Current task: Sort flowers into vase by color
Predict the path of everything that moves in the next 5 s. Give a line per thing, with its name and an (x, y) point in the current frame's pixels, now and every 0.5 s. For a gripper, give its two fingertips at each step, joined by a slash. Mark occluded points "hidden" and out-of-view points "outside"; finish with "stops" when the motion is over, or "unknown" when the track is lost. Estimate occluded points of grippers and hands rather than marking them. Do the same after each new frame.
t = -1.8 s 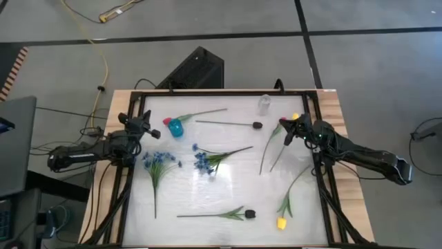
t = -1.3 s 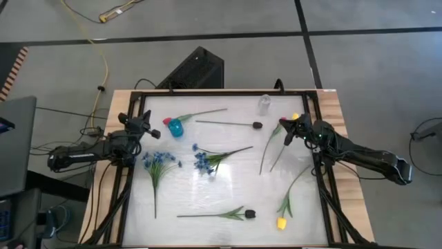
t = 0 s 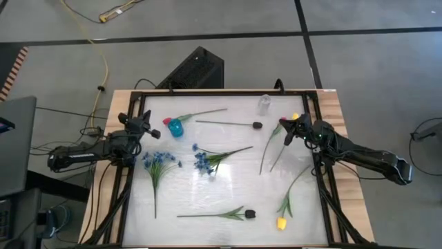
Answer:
blue flower bunch: (214, 159) (214, 159) (214, 159) (214, 159) (214, 159) (214, 159) (214, 159) (213, 157) (212, 158) (186, 123) (174, 102)
robot's right gripper: (279, 121)/(280, 120) (279, 121)/(280, 120) (279, 120)/(280, 120) (276, 123)/(276, 122) (253, 136)/(253, 135) (232, 147)/(232, 144) (227, 157)/(227, 150) (229, 161)/(228, 154) (228, 159)/(228, 159) (185, 129)/(185, 129) (171, 112)/(171, 111)

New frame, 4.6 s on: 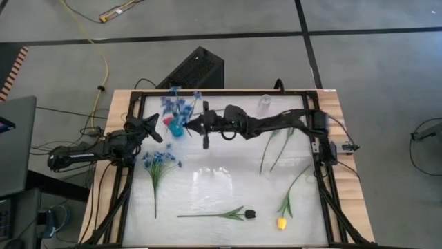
blue flower bunch: (180, 114) (173, 99) (171, 94) (169, 102) (173, 113) (174, 118) stops
robot's left gripper: (158, 114)/(158, 114) (158, 114)/(158, 114) (158, 114)/(158, 114) (158, 114)/(158, 114) (158, 114)/(158, 114) (158, 114)/(158, 114) (158, 114)/(158, 114) (170, 128)/(170, 128) (169, 139)/(169, 139) (168, 156)/(168, 156) (160, 175)/(160, 175)
robot's right gripper: (183, 123)/(183, 123) (169, 111)/(170, 110) (169, 106)/(170, 106) (169, 115)/(169, 113) (169, 120)/(171, 114) (183, 128)/(186, 119) (220, 138)/(222, 130) (236, 158)/(237, 148) (242, 169)/(244, 161) (236, 164)/(238, 157) (235, 166)/(236, 159)

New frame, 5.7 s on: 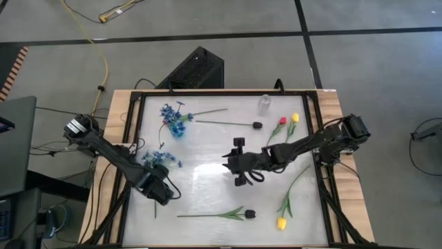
blue flower bunch: (158, 172) (169, 173) (179, 173) (194, 172) (209, 154) (175, 95) (148, 49) (152, 61) (160, 77) (165, 83) (168, 86)
robot's left gripper: (153, 187)/(159, 192) (152, 187)/(163, 193) (156, 189)/(162, 192) (181, 181)/(182, 181) (196, 146)/(196, 147) (157, 76)/(157, 77) (150, 58)/(151, 58) (159, 76)/(159, 76) (167, 93)/(167, 93) (170, 98)/(170, 98) (171, 101)/(171, 101)
robot's right gripper: (222, 164)/(222, 156) (220, 157)/(220, 149) (220, 156)/(220, 149) (220, 156)/(220, 149) (220, 155)/(220, 148) (221, 156)/(222, 149) (221, 162)/(221, 154) (225, 169)/(224, 162) (227, 175)/(227, 167) (229, 177)/(228, 170) (229, 178)/(228, 171)

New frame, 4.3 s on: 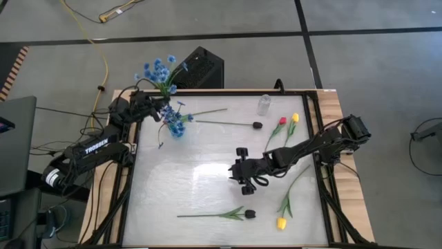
blue flower bunch: (163, 82) (167, 85) (172, 91) (179, 100) stops
robot's left gripper: (169, 97)/(169, 97) (170, 99)/(170, 99) (175, 107)/(176, 108) (177, 113)/(177, 113) (178, 116)/(178, 116) (177, 114)/(177, 114) (176, 111)/(177, 114) (172, 107)/(174, 111) (163, 112)/(166, 115) (150, 121)/(153, 124) (146, 140)/(149, 142)

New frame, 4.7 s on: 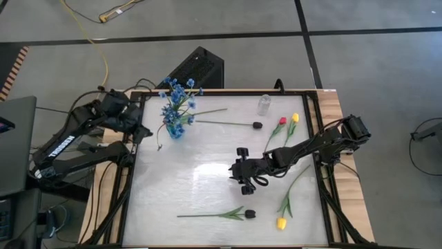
black tulip with leaves: (227, 214) (227, 214) (227, 214) (227, 214) (227, 214) (227, 214) (227, 214) (225, 213) (205, 187) (181, 155) (157, 122)
robot's left gripper: (150, 130)/(153, 133) (149, 143)/(151, 146) (158, 160)/(160, 164) (170, 178)/(170, 184) (192, 203)/(190, 209) (211, 212)/(210, 217) (213, 213)/(212, 217) (209, 211)/(209, 212) (200, 165)/(200, 165) (171, 115)/(171, 115) (165, 135)/(165, 135)
robot's right gripper: (229, 178)/(229, 171) (229, 178)/(229, 171) (232, 178)/(232, 171) (236, 174)/(236, 167) (233, 175)/(233, 167) (239, 178)/(240, 171) (243, 181)/(244, 174) (241, 176)/(243, 169) (245, 172)/(247, 165) (244, 171)/(247, 164) (233, 176)/(235, 168)

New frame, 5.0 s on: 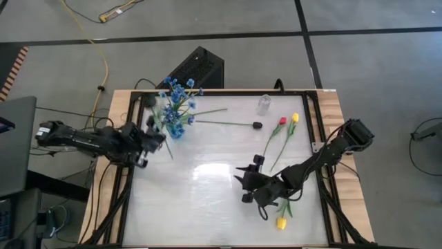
black tulip with leaves: (157, 122) (183, 148) (209, 174) (214, 174) (219, 174) (216, 175) (211, 176) (208, 176) (200, 168) (159, 133) (134, 104)
robot's left gripper: (165, 135)/(165, 135) (185, 173)/(185, 173) (202, 180)/(202, 180) (206, 177)/(206, 177) (214, 180)/(214, 180) (213, 181)/(213, 181) (216, 185)/(215, 190) (217, 186)/(216, 189) (214, 185)/(214, 185) (189, 148)/(189, 148) (148, 99)/(148, 99)
robot's right gripper: (233, 176)/(235, 168) (211, 185)/(210, 176) (203, 188)/(203, 180) (203, 188)/(203, 179) (203, 189)/(203, 181) (204, 186)/(204, 186) (211, 189)/(211, 189) (211, 190)/(211, 189) (212, 193)/(212, 187) (217, 195)/(217, 186) (219, 195)/(219, 187)

